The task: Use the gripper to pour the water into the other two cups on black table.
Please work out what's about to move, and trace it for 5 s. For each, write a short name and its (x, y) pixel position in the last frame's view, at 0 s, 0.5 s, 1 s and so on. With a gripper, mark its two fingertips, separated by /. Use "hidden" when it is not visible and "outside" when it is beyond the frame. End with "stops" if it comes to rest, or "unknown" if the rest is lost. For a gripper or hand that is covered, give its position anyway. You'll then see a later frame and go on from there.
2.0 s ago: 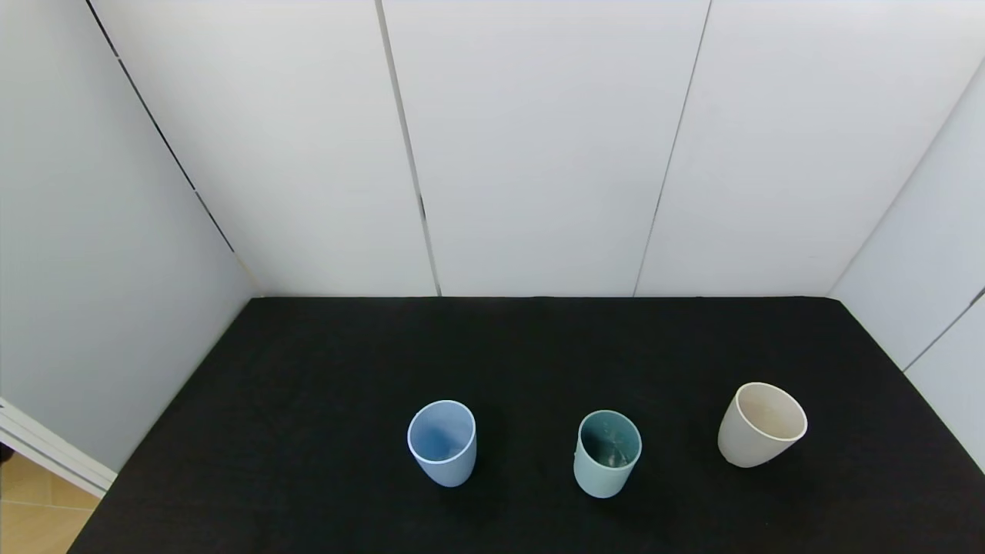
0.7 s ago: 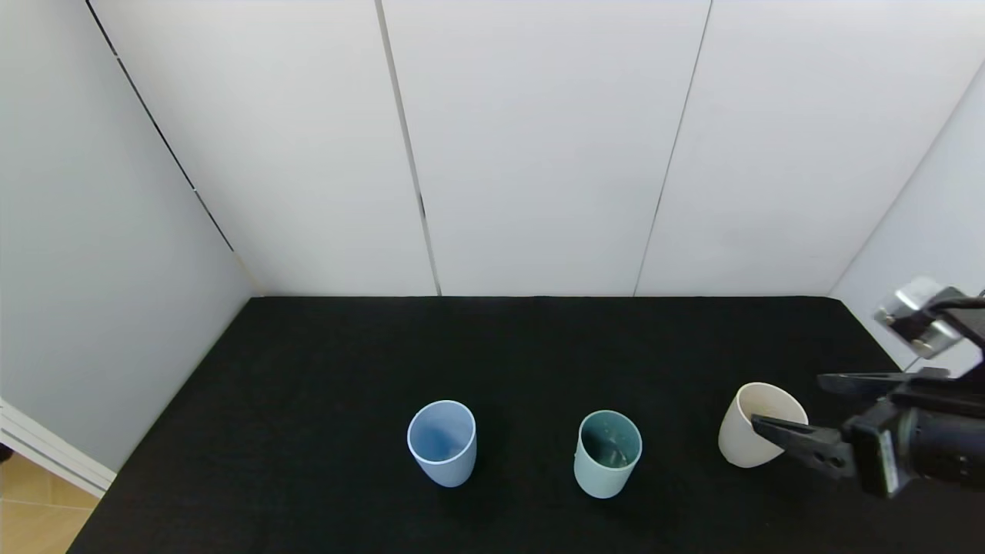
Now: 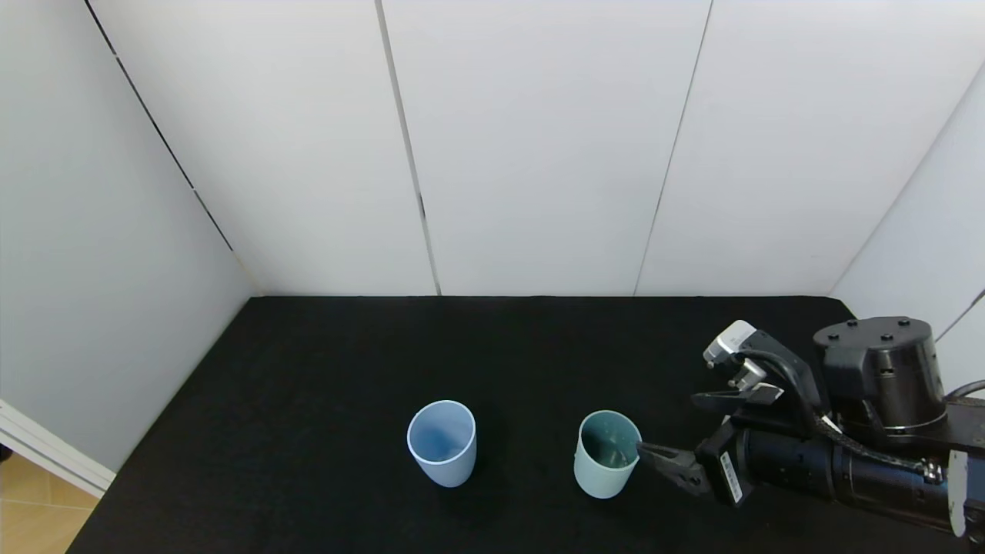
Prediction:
teal cup: (608, 454) (608, 454) (608, 454) (603, 454) (602, 454) (602, 454) (601, 451) (623, 425) (727, 355) (842, 302) (855, 327)
robot's right gripper: (643, 448)/(696, 401) (625, 482)/(673, 432) (598, 483)/(646, 437) (581, 494)/(629, 449) (580, 476)/(629, 436) (573, 474)/(622, 434) (581, 469)/(616, 441) (593, 448)/(628, 421) (708, 351)/(747, 336) (844, 311)/(888, 278) (862, 353)/(901, 311)

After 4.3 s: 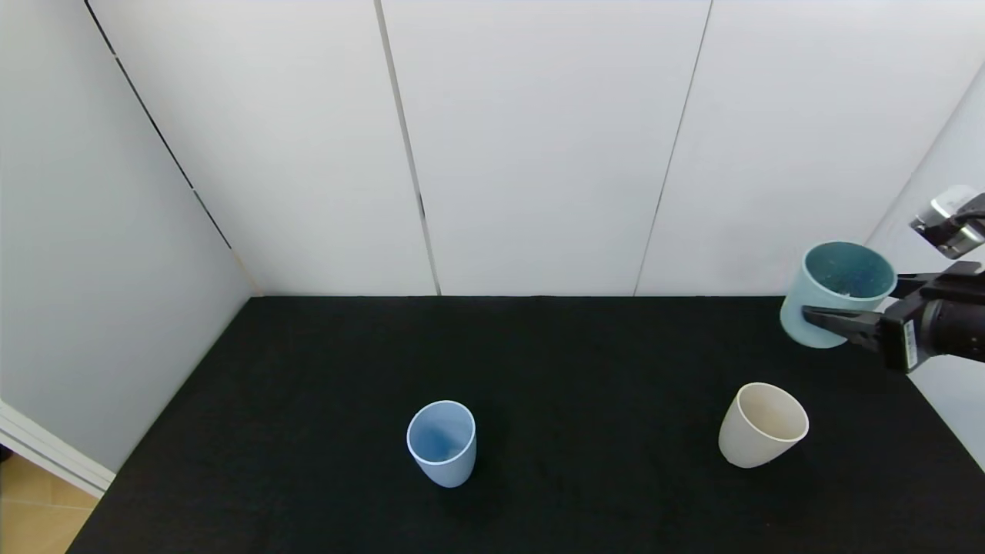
teal cup: (837, 294) (850, 319) (864, 343) (873, 363) (866, 362) (860, 361) (857, 359) (860, 354) (850, 356) (784, 328) (686, 309)
robot's right gripper: (812, 311)/(855, 284) (860, 336)/(902, 296) (857, 382)/(891, 338) (867, 395)/(888, 341) (863, 390)/(871, 332) (862, 385)/(861, 329) (865, 381)/(860, 325) (874, 375)/(865, 318) (859, 378)/(851, 322) (793, 376)/(811, 323) (685, 330)/(709, 274)

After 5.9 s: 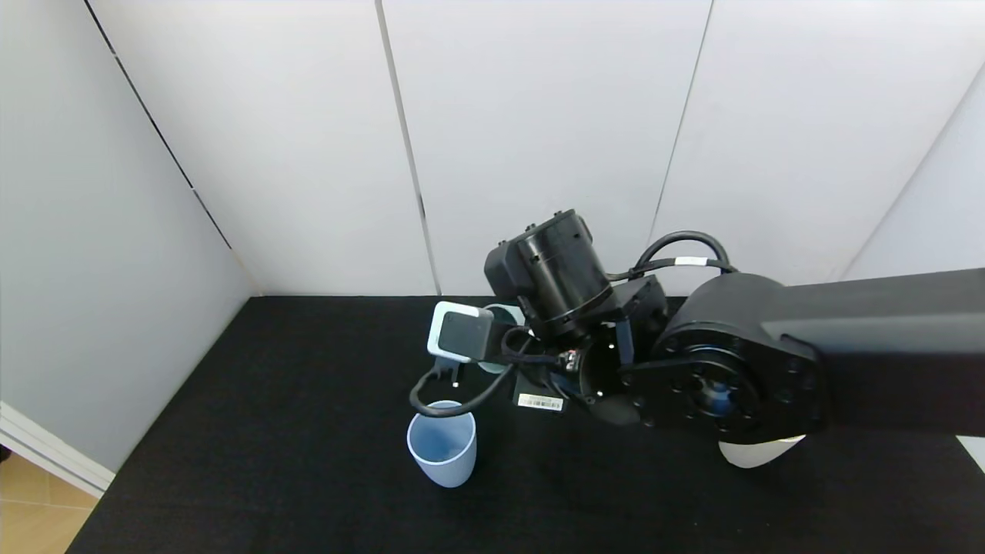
teal cup: (503, 339) (486, 363) (487, 360) (487, 355) (483, 351) (479, 331) (481, 332) (522, 369) (561, 382) (599, 389) (637, 396)
robot's right gripper: (516, 365)/(530, 310) (496, 385)/(497, 331) (498, 382)/(486, 331) (493, 389)/(472, 339) (486, 387)/(458, 338) (481, 369)/(446, 321) (476, 371)/(446, 317) (483, 427)/(493, 361) (565, 464)/(599, 401) (626, 423)/(667, 386) (616, 414)/(654, 386)

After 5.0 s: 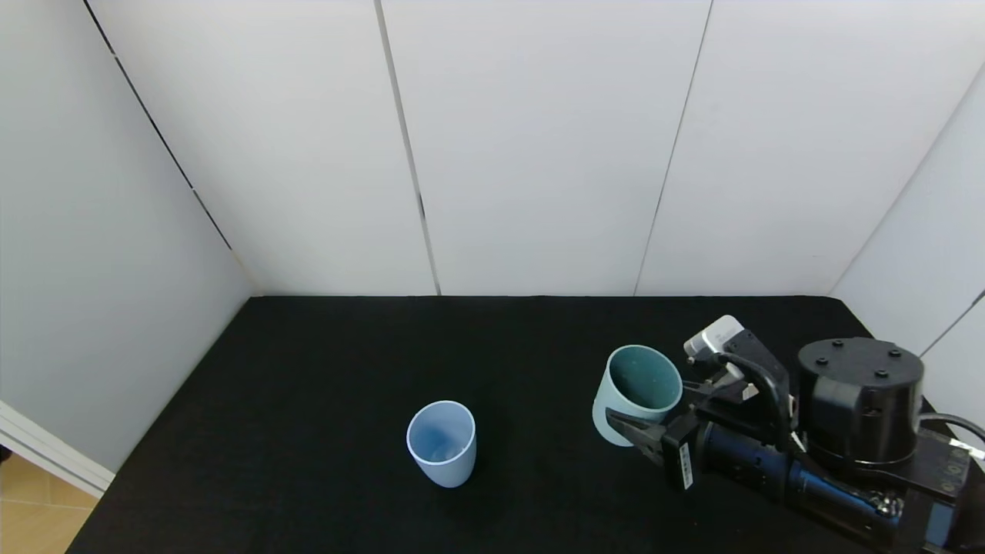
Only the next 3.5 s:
teal cup: (637, 396) (620, 423) (614, 436) stops
robot's right gripper: (616, 414)/(654, 386) (596, 440)/(632, 415) (595, 451)/(635, 423) (598, 433)/(649, 399) (671, 403)/(730, 362) (817, 415)/(895, 376) (957, 491)/outside outside

